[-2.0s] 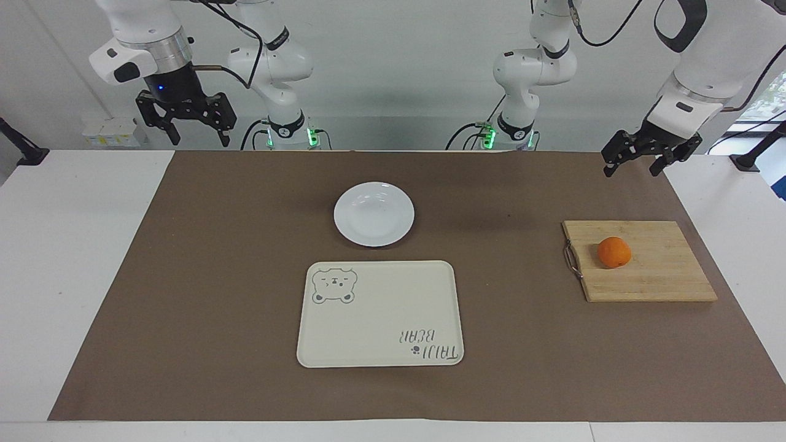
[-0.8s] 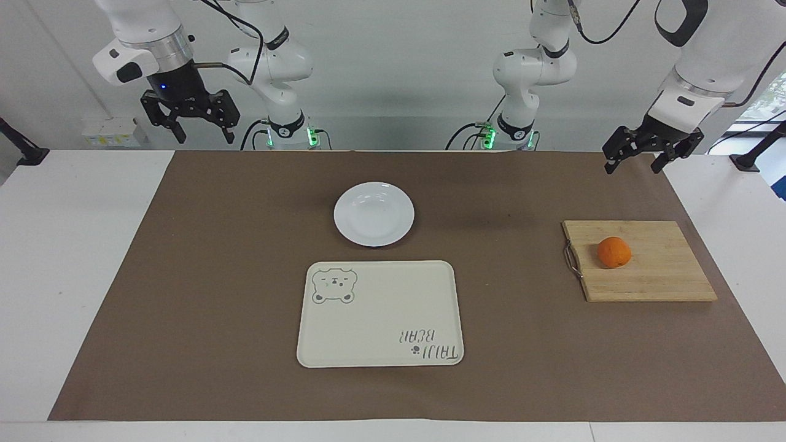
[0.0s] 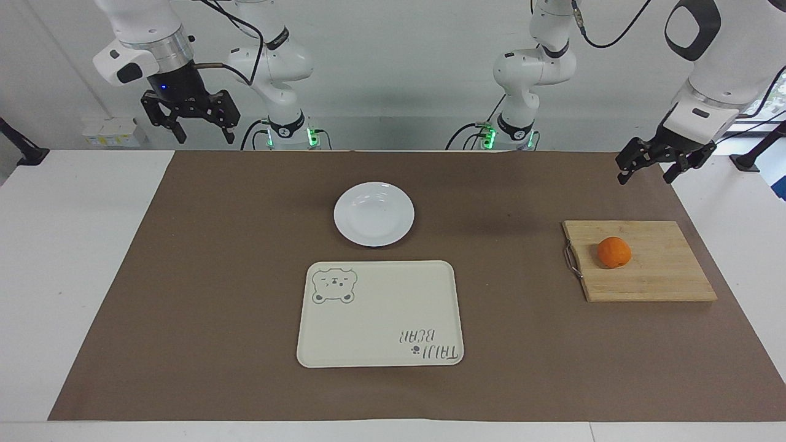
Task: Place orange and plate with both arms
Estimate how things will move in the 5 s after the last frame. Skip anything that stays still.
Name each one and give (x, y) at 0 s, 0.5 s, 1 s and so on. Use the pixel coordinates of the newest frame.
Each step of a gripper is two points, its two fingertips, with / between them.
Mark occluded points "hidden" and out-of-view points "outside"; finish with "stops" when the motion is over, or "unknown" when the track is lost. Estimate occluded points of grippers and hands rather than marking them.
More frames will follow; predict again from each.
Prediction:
orange: (614, 252) (614, 252) (614, 252) (614, 252) (614, 252) (615, 252) (616, 253) (619, 252) (635, 244) (644, 224) (615, 208)
robot's left gripper: (624, 181)/(667, 179) (633, 202)/(673, 201) (631, 224)/(670, 224) (625, 244)/(661, 244) (613, 254)/(647, 254) (605, 256)/(638, 255) (600, 257)/(631, 257) (602, 258)/(627, 258) (618, 251)/(645, 251) (630, 222)/(661, 223) (593, 212)/(625, 212)

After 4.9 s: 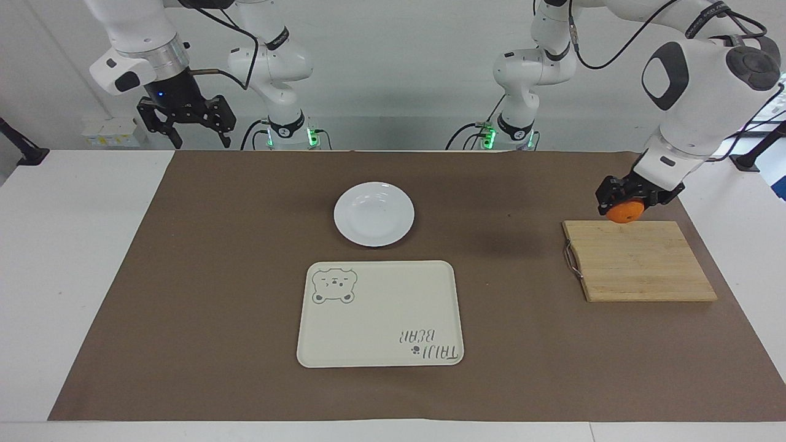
orange: (625, 209) (573, 208) (509, 216) (451, 214) (412, 212) (387, 212) (379, 220) stops
robot's left gripper: (603, 212)/(635, 212) (550, 211)/(582, 212) (492, 220)/(522, 222) (433, 217)/(460, 220) (395, 215)/(420, 217) (369, 216)/(393, 216) (363, 217)/(393, 216) (385, 214)/(417, 211) (448, 221)/(483, 215) (530, 223)/(571, 224) (591, 215)/(632, 216)
robot's right gripper: (181, 145)/(226, 145) (181, 145)/(226, 145) (181, 145)/(226, 144) (181, 145)/(226, 144) (181, 144)/(226, 144) (181, 145)/(226, 144) (181, 145)/(226, 144) (181, 145)/(226, 144) (224, 159)/(262, 151) (257, 184)/(286, 166) (288, 195)/(310, 177)

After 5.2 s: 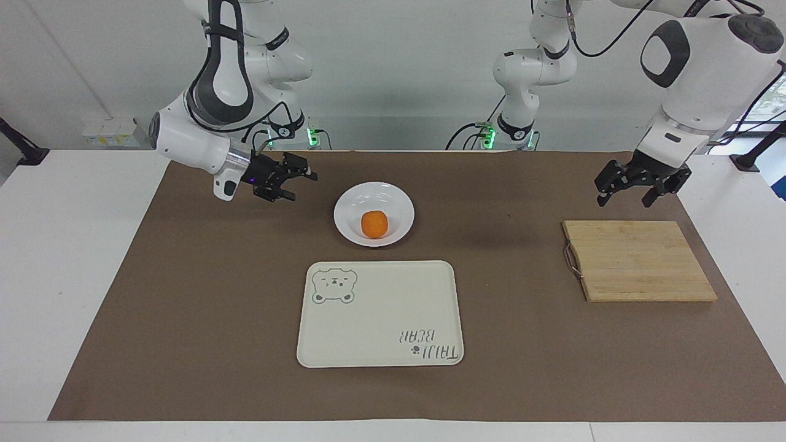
orange: (375, 223) (375, 223) (375, 223) (375, 223) (375, 223) (375, 223) (381, 225) (395, 217) (403, 206) (399, 211) (398, 231)
white plate: (373, 214) (373, 214) (373, 214) (373, 214) (373, 214) (375, 214) (379, 214) (385, 213) (386, 212) (386, 214) (387, 232)
robot's left gripper: (604, 202)/(646, 202) (607, 167)/(647, 167) stops
robot's right gripper: (296, 197)/(316, 179) (316, 207)/(334, 189) (325, 211)/(341, 195) (335, 210)/(351, 196) (335, 211)/(350, 199) (346, 214)/(362, 202) (353, 214)/(365, 205) (359, 211)/(360, 210) (359, 212)/(360, 211) (359, 215)/(360, 214) (359, 232)/(360, 231)

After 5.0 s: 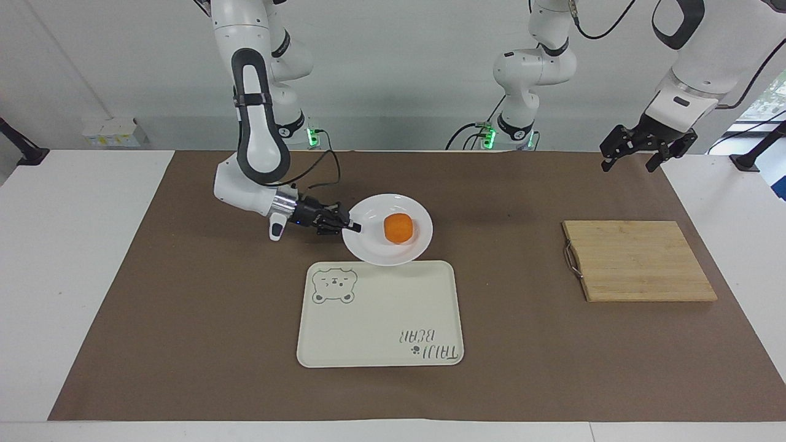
orange: (398, 228) (401, 267) (399, 316) (400, 308) stops
white plate: (387, 230) (389, 265) (384, 306) (383, 300) stops
robot's right gripper: (359, 231)/(360, 230) (358, 261)/(359, 261) (353, 298)/(354, 298) (353, 291)/(354, 290) (346, 290)/(355, 286) (317, 289)/(341, 280) (268, 271)/(303, 264) (217, 231)/(258, 227) (175, 189)/(217, 188) (168, 146)/(213, 147) (176, 154)/(221, 155)

